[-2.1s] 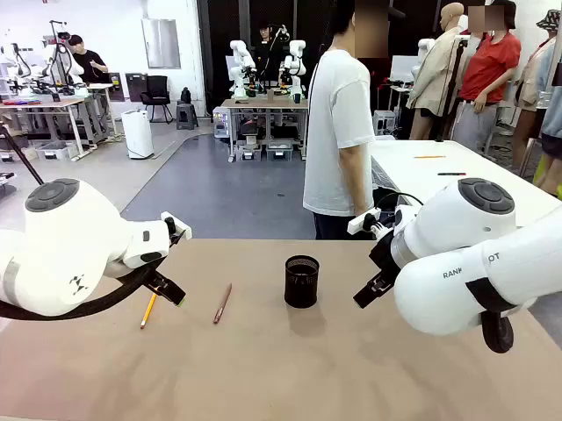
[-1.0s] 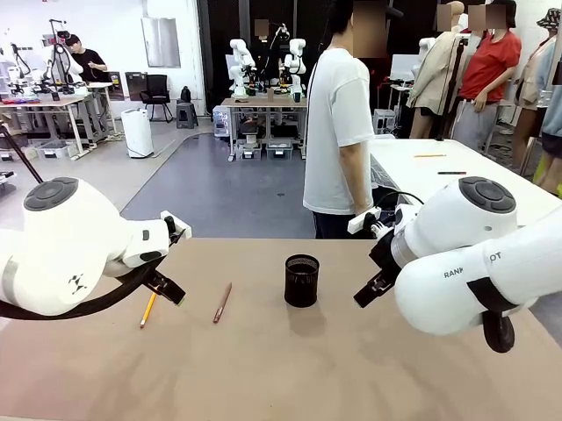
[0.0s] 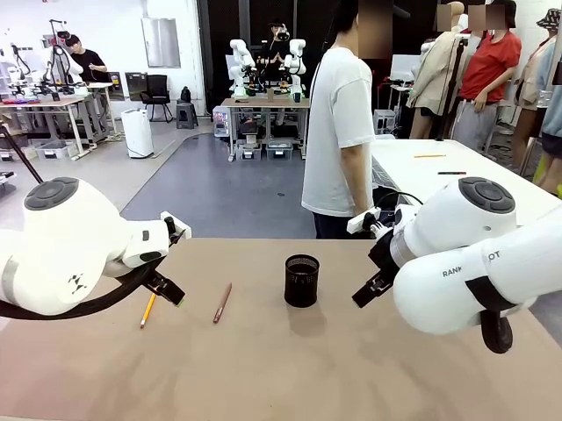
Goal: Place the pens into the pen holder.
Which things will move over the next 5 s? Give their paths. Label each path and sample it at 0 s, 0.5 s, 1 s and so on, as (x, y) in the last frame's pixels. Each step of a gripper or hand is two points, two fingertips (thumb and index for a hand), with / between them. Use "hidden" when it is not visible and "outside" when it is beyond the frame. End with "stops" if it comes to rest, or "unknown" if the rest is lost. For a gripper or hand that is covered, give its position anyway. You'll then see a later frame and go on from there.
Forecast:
yellow pencil: (429, 156) (429, 156) hidden (429, 156) (429, 156) (429, 156) (429, 156) (429, 156) (428, 155) (426, 153) (412, 145)
hand on the left: outside outside (375, 228)/(369, 232) (376, 228)/(370, 232) (378, 228)/(372, 232) (378, 228)/(372, 233) (376, 229)/(370, 234) (371, 232)/(364, 237) (365, 229)/(359, 234) (367, 224)/(362, 228) (404, 158)/(405, 162)
hand on the right: outside outside outside outside outside outside outside (380, 161)/(383, 163) (409, 151)/(416, 152) (420, 153)/(427, 153) (405, 144)/(410, 146)
robot's left gripper: (179, 302)/(151, 284) (189, 306)/(165, 290) (164, 257)/(148, 239) (139, 235)/(128, 215) (114, 213)/(101, 195) (107, 206)/(94, 189) (107, 207)/(94, 189) (107, 207)/(94, 189) (105, 215)/(89, 196) (139, 249)/(107, 238) (185, 252)/(150, 244)
robot's right gripper: (385, 282)/(357, 303) (365, 277)/(335, 293) (397, 239)/(373, 253) (447, 209)/(430, 220) (476, 194)/(465, 207) (480, 192)/(470, 204) stops

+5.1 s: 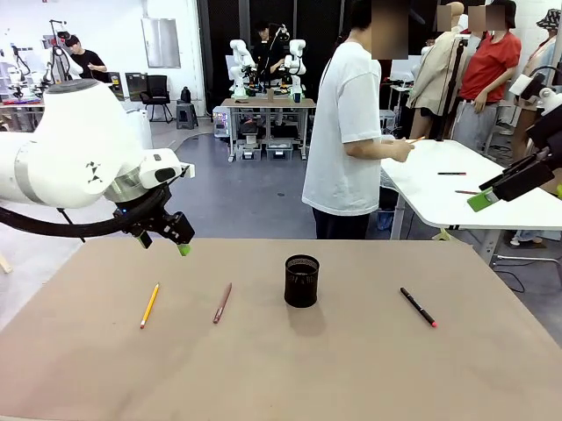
yellow pencil: (409, 143) (409, 146) (413, 148) (417, 154) (416, 160) (411, 148) (407, 143) hidden hidden (399, 135) (394, 136)
dusty pink pen: (473, 193) (473, 193) (473, 193) (473, 193) (473, 193) (473, 193) (473, 193) (473, 193) (469, 185) (446, 152) (417, 146)
hand on the left: (412, 145)/(414, 148) (411, 146)/(413, 150) (413, 148)/(414, 153) (417, 153)/(419, 157) (419, 159)/(420, 163) (414, 149)/(415, 154) (410, 144)/(412, 150) (439, 169)/(445, 172) (465, 185)/(475, 187) (450, 156)/(453, 160) (410, 185)/(409, 190)
hand on the right: (402, 142)/(407, 145) (400, 144)/(405, 147) (400, 146)/(405, 149) (422, 157)/(428, 159) (448, 169)/(456, 171) (405, 147)/(410, 149) (393, 141)/(397, 144) (393, 142)/(393, 146) (393, 143)/(390, 148) outside outside
robot's left gripper: (185, 252)/(151, 244) (182, 248)/(147, 241) (213, 277)/(178, 271) (237, 292)/(204, 287) (242, 294)/(209, 288) (238, 299)/(205, 294) (239, 301)/(205, 296) (241, 304)/(207, 299) (245, 313)/(211, 307) (247, 308)/(213, 302) (241, 303)/(214, 299)

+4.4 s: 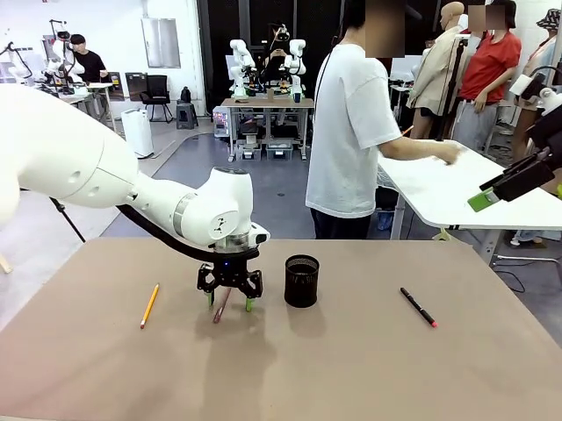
dusty pink pen: (223, 303) (223, 303) (223, 303) (231, 295) (240, 285) (248, 260) (244, 248) (242, 245) (229, 233) (206, 218) (182, 209)
yellow pencil: (400, 135) (395, 136) (391, 137) (389, 142) (387, 148) (356, 168) (330, 179) (325, 185) (290, 190) (277, 226) (288, 260)
black pen with red cap: hidden hidden (389, 139) (388, 143) (386, 149) (357, 167) (335, 179) (338, 186) (352, 193) (356, 197) (350, 199)
dusty pink pen: (452, 153) (423, 148) (393, 142) (386, 144) (385, 150) (356, 169) (335, 181) (339, 188) (353, 193) (358, 196) (352, 198)
hand on the left: (458, 150)/(462, 153) (418, 179)/(418, 184) (378, 209)/(373, 215) (359, 218)/(355, 225) (345, 222)/(342, 229) (334, 199)/(335, 207) (330, 178)/(334, 187) (324, 182)/(325, 189) (285, 181)/(284, 188) (272, 212)/(269, 219) (279, 236)/(269, 247)
hand on the right: outside outside (389, 137)/(391, 143) (387, 141)/(390, 147) (385, 147)/(389, 152) (359, 163)/(362, 170) (337, 177)/(335, 185) (339, 185)/(333, 193) (351, 189)/(346, 199) (356, 192)/(352, 202) (350, 194)/(347, 203)
robot's left gripper: (247, 309)/(213, 304) (243, 303)/(212, 298) (234, 302)/(220, 299) (230, 301)/(226, 300) (245, 288)/(242, 288) (255, 253)/(253, 253) (247, 240)/(246, 239) (246, 240)/(245, 239) (235, 230)/(235, 229) (211, 215)/(210, 214) (184, 205)/(184, 203)

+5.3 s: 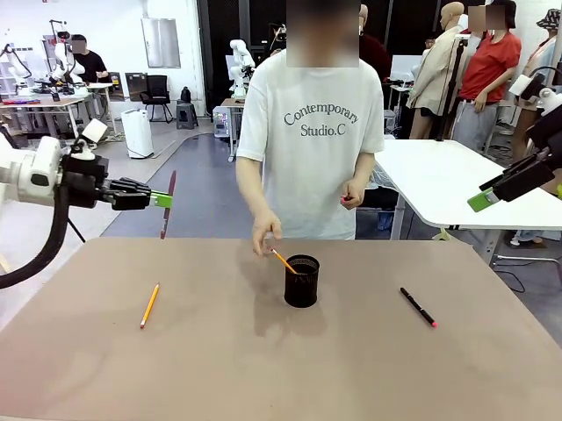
dusty pink pen: (168, 204) (155, 197) (145, 194) (145, 194) (145, 194) (145, 194) (145, 194) (145, 194) (145, 194) (145, 194) (154, 195)
black pen with red cap: (345, 199) (313, 193) (288, 203) (292, 246) (296, 271) (298, 275) stops
dusty pink pen: (348, 198) (316, 194) (330, 207) (332, 204) (320, 202) (303, 204) (288, 208) (294, 251) (299, 272) stops
hand on the left: (278, 237)/(263, 253) (306, 190)/(309, 198) (278, 193)/(281, 201) (287, 232)/(284, 240) (290, 219)/(286, 230) (282, 198)/(281, 208) (269, 193)/(272, 200) (292, 205)/(287, 212) (285, 221)/(277, 228) (263, 235)/(258, 241) (259, 242)/(254, 248)
hand on the right: (346, 194)/(342, 203) (319, 190)/(311, 199) (327, 206)/(318, 217) (329, 205)/(324, 215) (317, 202)/(312, 211) (315, 206)/(309, 213) (326, 215)/(320, 222) (354, 223)/(351, 231) (368, 233)/(368, 240) (365, 241)/(367, 247) (357, 243)/(359, 249)
robot's left gripper: (170, 202)/(170, 200) (157, 194)/(157, 192) (147, 191)/(147, 189) stops

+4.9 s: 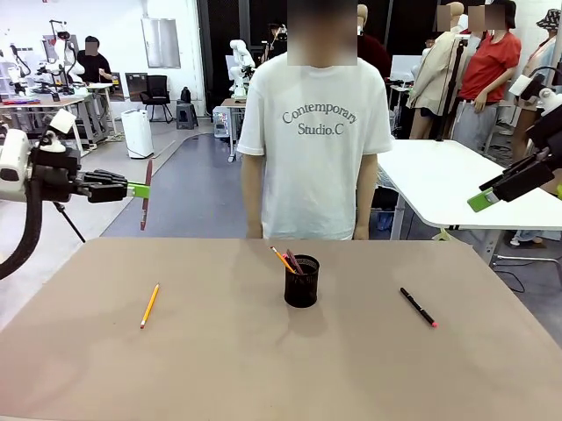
dusty pink pen: (147, 195) (185, 194) (223, 194) (259, 200) (271, 203) (273, 203) (296, 218) (306, 238) (301, 273) stops
hand on the left: (261, 243)/(256, 249) (253, 237)/(249, 242) (247, 232)/(244, 237) outside outside outside outside outside outside outside outside
robot's left gripper: (148, 192)/(148, 190) (169, 190)/(168, 189) (224, 191)/(223, 190) (265, 198)/(264, 197) (272, 200)/(271, 198) (274, 199)/(273, 198) (296, 215)/(296, 213) (307, 236)/(307, 234) (309, 244)/(308, 236) (304, 245)/(301, 227) (301, 245)/(298, 225)

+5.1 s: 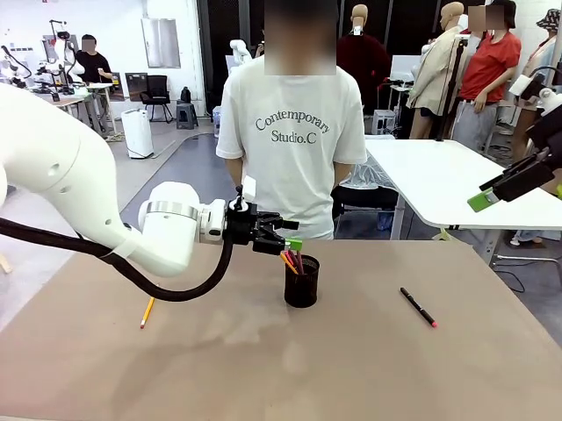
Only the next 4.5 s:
robot's left gripper: (301, 246)/(298, 226) (273, 235)/(269, 217) (233, 229)/(223, 213) (198, 229)/(180, 213) (172, 245)/(147, 231) (166, 254)/(138, 242) (168, 252)/(140, 240) (152, 269)/(120, 258) (157, 279)/(125, 271) (162, 284)/(129, 278)

